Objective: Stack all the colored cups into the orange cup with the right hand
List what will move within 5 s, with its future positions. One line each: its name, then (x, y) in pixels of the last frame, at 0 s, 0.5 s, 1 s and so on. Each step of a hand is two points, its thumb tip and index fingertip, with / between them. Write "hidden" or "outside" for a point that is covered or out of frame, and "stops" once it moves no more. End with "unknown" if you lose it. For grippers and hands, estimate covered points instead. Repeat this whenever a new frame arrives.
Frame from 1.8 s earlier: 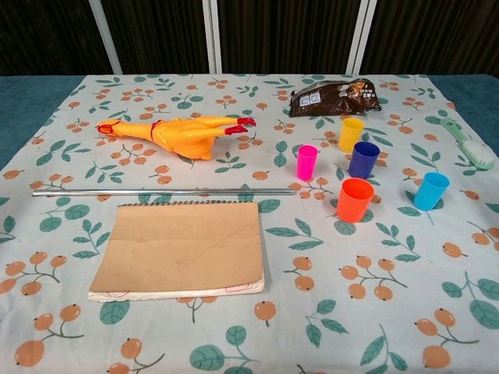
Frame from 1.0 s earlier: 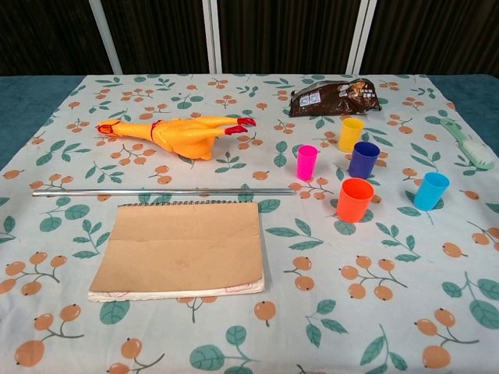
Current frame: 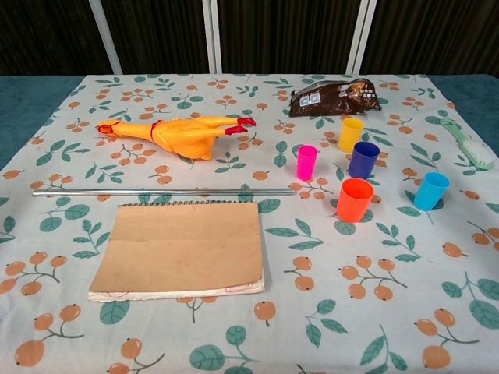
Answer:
dark blue cup: (363, 161) (363, 161) (363, 161) (363, 161) (363, 161) (362, 159) (366, 142) (372, 152) (367, 173) (359, 180) (355, 199)
robot hand: outside (458, 108)/(421, 41) (392, 143)/(370, 97) (379, 161)/(362, 125) (371, 162)/(362, 140) (367, 161)/(359, 140) (372, 143)/(362, 121) (381, 155)/(367, 129) (377, 178)/(362, 150) (366, 185)/(352, 158) (380, 198)/(345, 132)

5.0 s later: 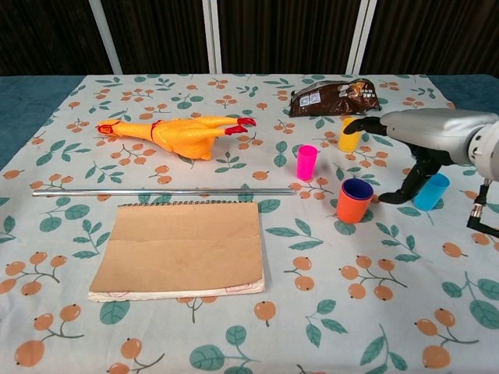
yellow cup: (350, 135) (350, 135) (350, 135) (350, 135) (350, 135) (350, 135) (350, 135) (352, 136) (350, 129) (370, 116) (383, 136)
robot hand: (380, 198)/(345, 132) (398, 139)/(373, 74) (373, 108)/(355, 59) (356, 127)/(344, 98) (349, 139)/(341, 115) (355, 142)/(348, 118) (351, 139)/(345, 118) (351, 139)/(345, 120) (349, 132)/(345, 113) (371, 121)/(364, 99) (386, 142)/(376, 118)

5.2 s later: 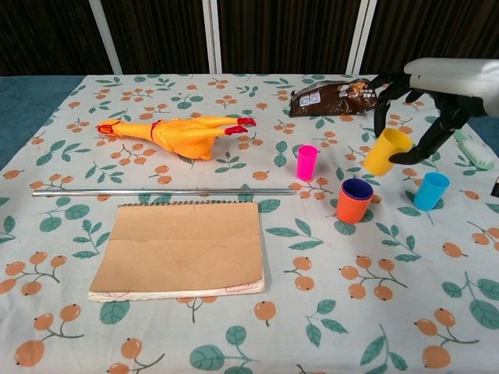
yellow cup: (387, 152) (375, 164) (369, 173) (356, 197) stops
robot hand: (391, 159)/(379, 135) (379, 171)/(367, 147) (373, 180)/(362, 157) (370, 186)/(346, 146) (409, 160)/(381, 109) (428, 177)/(409, 146) (432, 183)/(415, 158) (433, 190)/(416, 166) (436, 192)/(422, 170) (436, 193)/(426, 173) (439, 194)/(429, 173)

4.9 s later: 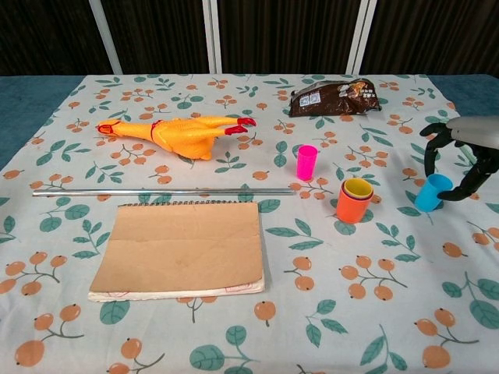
light blue cup: (434, 192) (431, 182) (399, 155) (364, 159) (362, 171) (356, 196) stops
robot hand: (439, 196)/(430, 175) (437, 185)/(429, 165) (405, 158)/(395, 137) (369, 161)/(359, 140) (367, 174)/(357, 153) (373, 187)/(348, 149) (350, 157)/(328, 111) (325, 156)/(311, 127) (308, 157)/(300, 139) (306, 158)/(299, 141) (305, 158)/(301, 144)

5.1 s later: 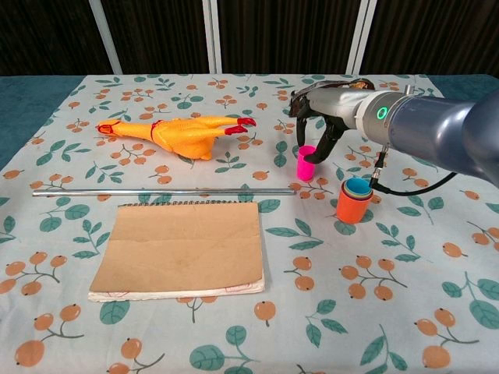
pink cup: (306, 162) (308, 164) (310, 152) (339, 145) (373, 152) (377, 171) (370, 182) (360, 190) (357, 196) stops
robot hand: (305, 158)/(301, 145) (306, 160)/(302, 147) (310, 148)/(305, 134) (341, 141)/(333, 125) (377, 149)/(366, 131) (382, 168)/(370, 150) (374, 181)/(363, 164) (369, 180)/(350, 145) (374, 171)/(345, 109) outside outside

